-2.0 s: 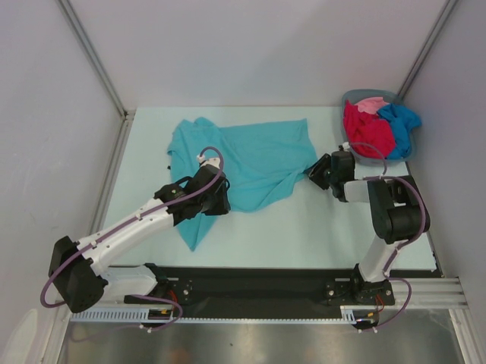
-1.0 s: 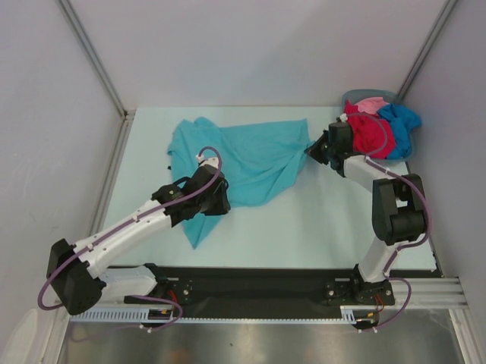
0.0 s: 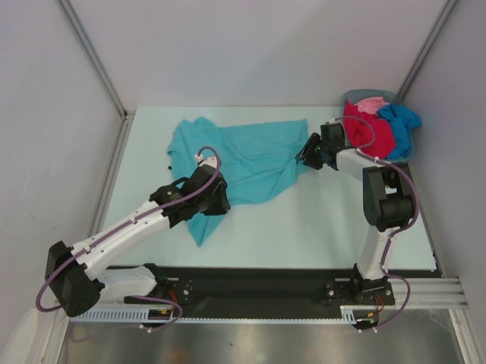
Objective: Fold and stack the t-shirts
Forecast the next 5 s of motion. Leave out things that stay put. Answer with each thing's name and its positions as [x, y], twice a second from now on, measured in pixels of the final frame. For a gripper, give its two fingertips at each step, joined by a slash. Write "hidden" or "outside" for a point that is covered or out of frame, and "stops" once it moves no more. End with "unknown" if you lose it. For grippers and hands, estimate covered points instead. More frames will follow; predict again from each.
turquoise t-shirt: [232, 164] [232, 164] [232, 164] [232, 164] [232, 164] [232, 164] [233, 164] [234, 164] [236, 164] [240, 168] [241, 170]
robot's left gripper: [223, 206]/[229, 206] [224, 208]/[230, 207] [225, 208]/[230, 208] [224, 208]/[230, 208] [224, 208]/[230, 207] [225, 207]/[230, 207] [225, 206]/[230, 206] [225, 206]/[231, 206] [227, 206]/[233, 206] [231, 208]/[236, 208] [215, 232]/[222, 232]
robot's right gripper: [297, 157]/[305, 162] [308, 168]/[316, 173] [305, 168]/[312, 173] [301, 167]/[307, 172] [301, 168]/[304, 170] [304, 165]/[312, 171] [300, 162]/[308, 168] [306, 170]/[306, 170] [320, 152]/[320, 152] [325, 194]/[325, 194] [328, 200]/[328, 200]

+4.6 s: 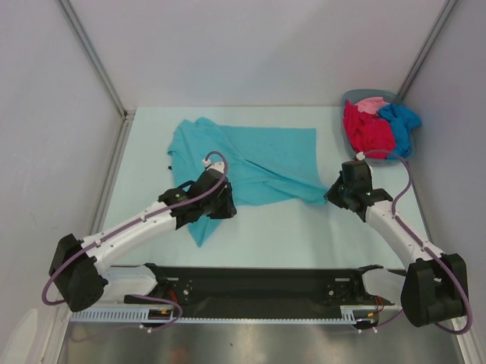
robot's left gripper: [230, 211]/[235, 211] [212, 233]/[218, 233] [219, 220]/[227, 220] [224, 216]/[236, 216] [214, 227]/[226, 227] [218, 211]/[236, 210] [210, 149]/[227, 141] [177, 138]/[191, 128] [169, 139]/[186, 129] [169, 147]/[186, 137] [182, 141]/[200, 133]
robot's right gripper: [327, 196]/[327, 196] [328, 202]/[328, 202] [325, 204]/[325, 204] [325, 207]/[325, 207] [327, 202]/[335, 207] [323, 169]/[333, 177] [327, 136]/[334, 144] [324, 127]/[329, 133] [316, 125]/[324, 133] [315, 132]/[323, 139] [308, 129]/[317, 136]

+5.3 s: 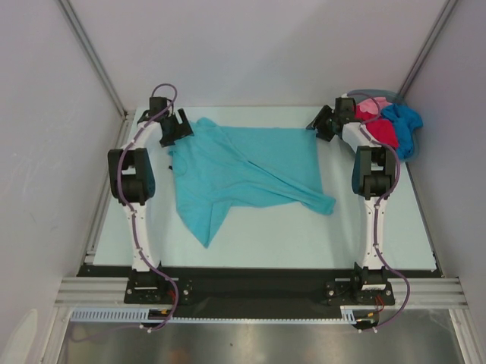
turquoise t-shirt: [242, 171] [242, 171] [242, 171] [242, 171] [242, 171] [244, 168] [247, 165] [253, 163] stops
robot's left gripper: [174, 143]/[192, 135] [161, 146]/[179, 137] [165, 146]/[183, 137] [172, 145]/[189, 137] [179, 142]/[182, 141] [175, 143]/[175, 143] [171, 134]/[172, 134] [168, 122]/[170, 121] [177, 125]/[180, 124] [194, 127]/[198, 126] [213, 147]/[217, 146]
robot's right gripper: [307, 129]/[316, 136] [307, 129]/[316, 136] [308, 129]/[316, 136] [308, 132]/[313, 136] [309, 137]/[309, 137] [314, 129]/[314, 129] [320, 120]/[320, 120] [323, 113]/[323, 113] [320, 105]/[322, 107] [319, 99]/[330, 109] [329, 105]/[342, 117]

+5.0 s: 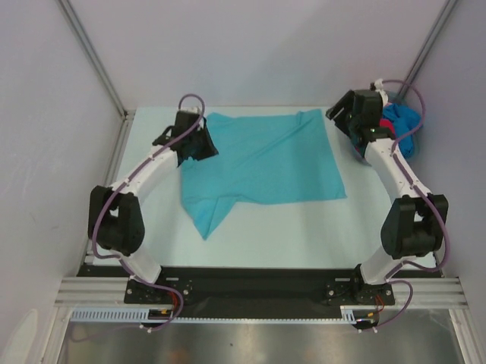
robot's left gripper: [213, 156]/[217, 154] [208, 195]/[212, 193] [217, 205]/[221, 204] [222, 187]/[229, 186] [216, 187]/[224, 186] [219, 200]/[227, 199] [224, 202]/[224, 202] [235, 207]/[235, 207] [229, 235]/[253, 239] [218, 233]/[243, 235] [213, 196]/[238, 190]
robot's right gripper: [329, 111]/[342, 123] [334, 158]/[347, 170] [331, 175]/[343, 187] [331, 173]/[343, 184] [331, 172]/[343, 183] [332, 171]/[343, 182] [331, 171]/[342, 182] [329, 174]/[340, 184] [328, 174]/[339, 184] [329, 173]/[340, 183] [319, 151]/[329, 162]

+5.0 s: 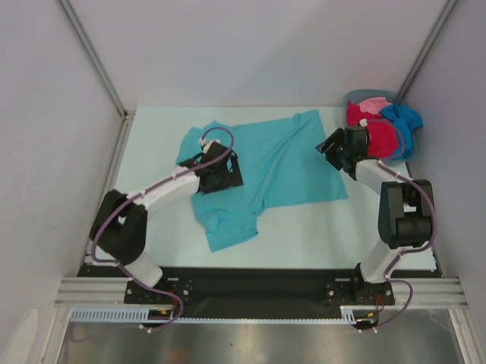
turquoise t-shirt: [258, 171] [258, 171] [258, 171] [258, 171] [258, 171] [258, 170] [254, 168] [251, 164] stops
robot's left gripper: [214, 189]/[238, 183] [201, 152]/[222, 144] [177, 157]/[197, 147] [168, 148]/[188, 139] [177, 152]/[196, 144] [192, 149]/[192, 149] [180, 136]/[180, 136] [180, 124]/[181, 124] [174, 145]/[192, 137] [156, 114]/[178, 102] [191, 191]/[214, 183]
robot's right gripper: [318, 148]/[328, 158] [311, 127]/[320, 137] [311, 128]/[321, 138] [310, 135]/[321, 144] [313, 126]/[322, 135] [314, 125]/[323, 134] [313, 126]/[322, 135] [313, 127]/[321, 136] [314, 124]/[322, 133] [323, 108]/[332, 118] [332, 156]/[343, 168]

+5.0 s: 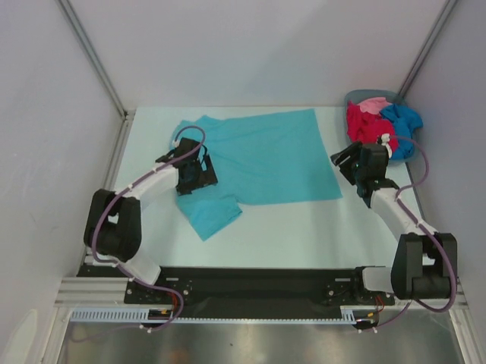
robot's left gripper: [191, 191]/[214, 183] [188, 202]/[211, 193] [192, 221]/[210, 212] [195, 231]/[208, 223] [197, 241]/[209, 233] [201, 236]/[213, 227] [204, 232]/[215, 223] [206, 230]/[215, 223] [205, 231]/[214, 225] [207, 232]/[207, 232] [204, 230]/[204, 230]
robot's right gripper: [332, 156]/[343, 168] [334, 171]/[344, 182] [335, 186]/[344, 197] [334, 192]/[343, 204] [333, 201]/[342, 213] [336, 203]/[343, 215] [338, 194]/[344, 207] [335, 184]/[339, 195] [337, 193]/[337, 194] [340, 192]/[340, 192] [342, 193]/[342, 193]

